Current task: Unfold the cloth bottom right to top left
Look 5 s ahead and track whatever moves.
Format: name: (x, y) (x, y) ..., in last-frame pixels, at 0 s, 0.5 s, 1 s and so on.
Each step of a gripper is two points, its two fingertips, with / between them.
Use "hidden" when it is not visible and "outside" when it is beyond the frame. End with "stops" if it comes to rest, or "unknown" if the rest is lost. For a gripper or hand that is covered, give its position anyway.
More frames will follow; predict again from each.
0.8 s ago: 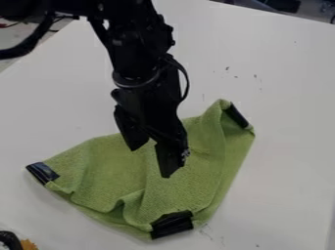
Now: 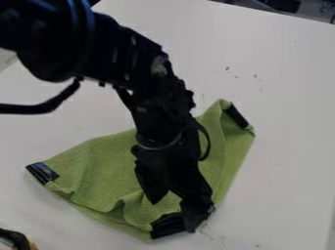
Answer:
green cloth with black taped corners: (154, 172) (154, 172) (154, 172) (154, 172) (154, 172) (154, 172) (152, 167) (144, 157) (133, 144) stops
black robot gripper: (155, 202)/(191, 231) (158, 207)/(192, 233) (161, 211)/(194, 235) (165, 212)/(189, 229) (173, 211)/(180, 213) (172, 197)/(178, 199) (161, 129)/(168, 131) (142, 86)/(149, 88) (117, 60)/(123, 62) (119, 63)/(125, 65) (120, 58)/(131, 68)

